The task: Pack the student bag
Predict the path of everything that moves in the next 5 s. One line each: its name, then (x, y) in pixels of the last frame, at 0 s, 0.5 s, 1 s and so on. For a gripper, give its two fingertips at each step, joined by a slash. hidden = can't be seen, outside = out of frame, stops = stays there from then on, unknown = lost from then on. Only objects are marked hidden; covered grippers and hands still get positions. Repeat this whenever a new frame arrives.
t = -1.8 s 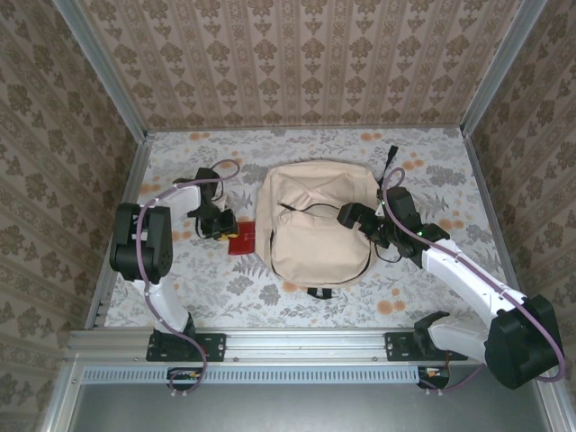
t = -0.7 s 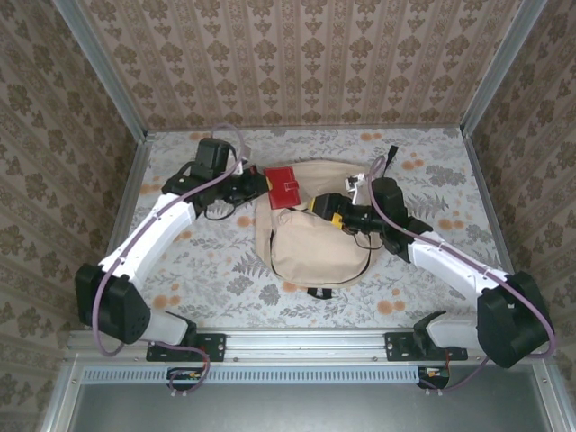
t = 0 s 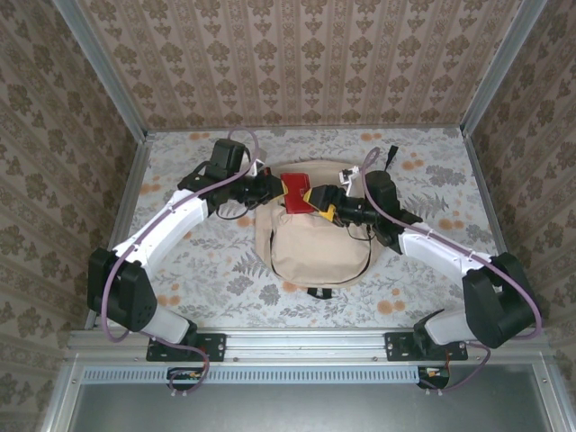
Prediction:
red wallet: (298, 193) (293, 191) (297, 191) (317, 215) (334, 227) (332, 219) (333, 218) (343, 220) (343, 220) (336, 218) (334, 217)
robot's left gripper: (285, 192)/(285, 192) (281, 190)/(281, 190) (284, 191)/(286, 190) (269, 203)/(282, 195) (275, 218)/(287, 211) (282, 221)/(293, 215) (282, 218)/(293, 212) (303, 197)/(317, 197) (316, 199)/(317, 199) (317, 191)/(317, 191) (316, 191)/(316, 191)
robot's right gripper: (305, 198)/(315, 208) (304, 200)/(316, 212) (302, 196)/(304, 200) (322, 213)/(323, 214) (336, 231)/(338, 233) (338, 221)/(339, 223) (341, 220)/(342, 222) (347, 221)/(348, 223) (347, 221)/(348, 223) (336, 214)/(340, 224) (332, 214)/(340, 228)

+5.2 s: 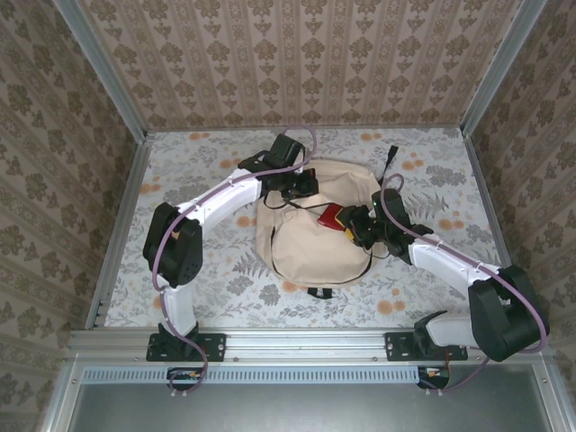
red wallet: (334, 217) (328, 214) (320, 209) (324, 208) (319, 206) (319, 205) (320, 205) (316, 202) (314, 203) hidden hidden
robot's left gripper: (316, 191)/(316, 191) (316, 193)/(316, 193) (313, 193)/(314, 193) (314, 193)/(314, 193) (312, 192)/(312, 192) (311, 191)/(311, 191) (311, 192)/(312, 192) (311, 193)/(311, 193) (301, 194)/(312, 190) (237, 214)/(251, 204) (226, 226)/(241, 214)
robot's right gripper: (337, 218)/(344, 229) (331, 221)/(332, 223) (316, 211)/(320, 219) (329, 218)/(331, 221) (322, 210)/(323, 211) (324, 209)/(328, 214) (331, 218)/(334, 221) (324, 212)/(325, 213) (326, 209)/(336, 216) (303, 202)/(320, 200) (276, 209)/(289, 200)

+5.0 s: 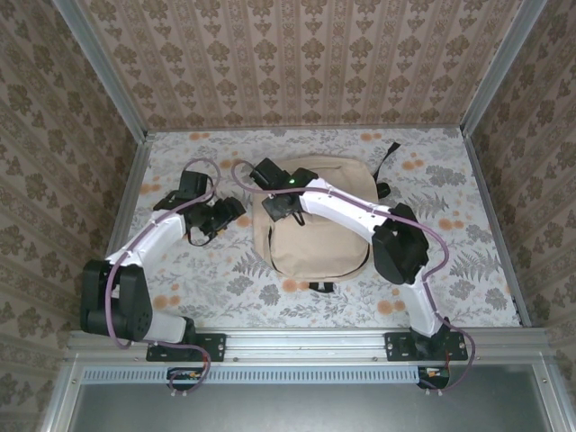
robot's left gripper: (226, 226)/(242, 214) (224, 227)/(240, 214) (224, 228)/(240, 215) (227, 226)/(241, 214) (251, 217)/(265, 206) (273, 211)/(282, 202) (283, 205)/(283, 205) (270, 206)/(270, 206) (269, 207)/(269, 207) (277, 219)/(277, 219) (280, 221)/(280, 221)
robot's right gripper: (276, 209)/(289, 200) (283, 205)/(291, 199) (285, 205)/(293, 199) (291, 201)/(291, 201) (294, 194)/(295, 194) (293, 196)/(293, 196) (296, 195)/(297, 195) (340, 182)/(341, 182) (309, 199)/(323, 199) (303, 205)/(313, 208) (299, 213)/(306, 215)

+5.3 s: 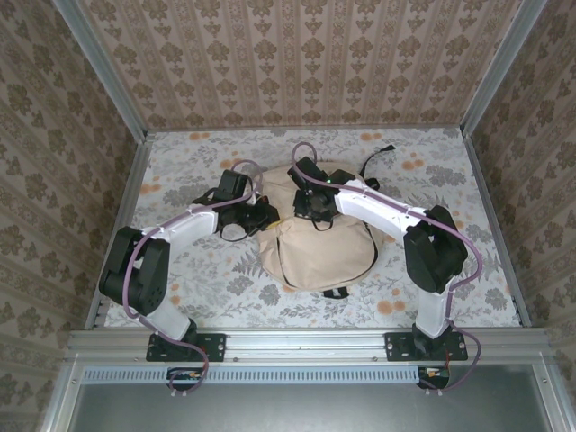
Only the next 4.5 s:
beige backpack: (319, 226) (319, 226) (317, 227) (309, 224) (301, 221) (295, 219) stops
robot's left gripper: (280, 221)/(280, 221) (280, 221)/(280, 221) (275, 219)/(275, 219) (270, 219)/(270, 219) (258, 214)/(258, 214) (242, 202)/(252, 193) (173, 201)/(200, 183) (144, 229)/(175, 215) (156, 222)/(187, 214) (166, 211)/(197, 207)
robot's right gripper: (302, 213)/(308, 214) (313, 210)/(314, 210) (329, 203)/(330, 203) (355, 202)/(355, 202) (350, 203)/(351, 203) (333, 190)/(356, 195) (402, 174)/(436, 188) (415, 199)/(448, 210) (396, 198)/(429, 202) (388, 201)/(419, 202)

